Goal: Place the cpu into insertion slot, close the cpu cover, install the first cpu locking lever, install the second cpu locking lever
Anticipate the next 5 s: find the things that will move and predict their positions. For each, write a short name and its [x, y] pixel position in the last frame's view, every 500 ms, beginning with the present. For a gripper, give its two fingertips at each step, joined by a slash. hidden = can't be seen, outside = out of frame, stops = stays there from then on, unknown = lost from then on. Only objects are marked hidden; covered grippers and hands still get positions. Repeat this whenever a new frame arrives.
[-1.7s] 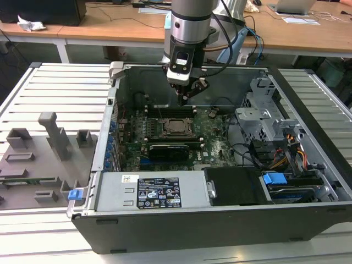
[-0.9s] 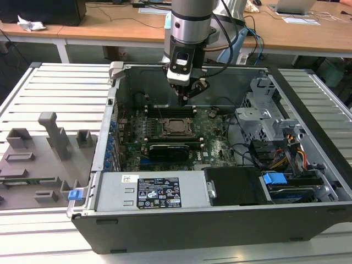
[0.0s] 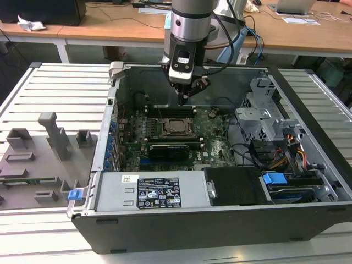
gripper: [183, 105]/[182, 105] [182, 105]/[182, 105] [182, 105]/[182, 105] [182, 105]/[181, 105] [181, 105]/[181, 105] [181, 105]/[181, 105] [180, 106]/[180, 105] [180, 106]/[180, 106] [180, 106]/[179, 106] [179, 106]/[179, 106] [169, 107]/[169, 107]

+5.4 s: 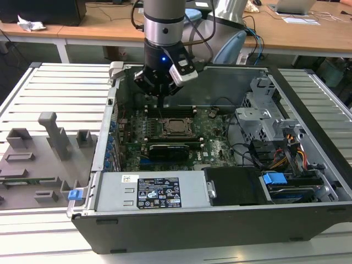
gripper: [160, 108]/[160, 108] [157, 110]/[157, 110] [153, 110]/[152, 110] [152, 109]/[152, 109] [152, 108]/[151, 108] [152, 106]/[151, 106] [152, 106]/[151, 106] [153, 106]/[152, 106] [154, 106]/[154, 106] [158, 106]/[157, 106] [160, 106]/[159, 106]

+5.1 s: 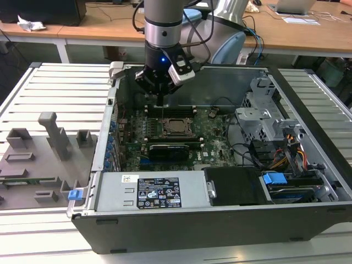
metal CPU locking lever: [163, 112] [166, 112] [169, 113] [171, 113] stops
gripper: [160, 106]/[160, 106] [163, 106]/[163, 106] [165, 106]/[165, 106] [167, 105]/[167, 105] [168, 105]/[168, 105] [168, 106]/[168, 106] [169, 107]/[168, 107] [169, 108]/[169, 108] [170, 109]/[169, 109] [170, 110]/[170, 110] [171, 111]/[171, 111]

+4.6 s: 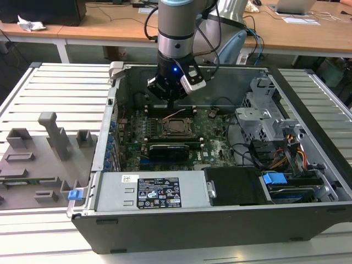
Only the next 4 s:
gripper: [170, 110]/[170, 110] [172, 111]/[171, 111] [173, 112]/[173, 112] [174, 113]/[173, 113] [174, 114]/[174, 114] [175, 114]/[175, 114] [176, 114]/[176, 114] [178, 115]/[177, 115] [179, 115]/[179, 116]

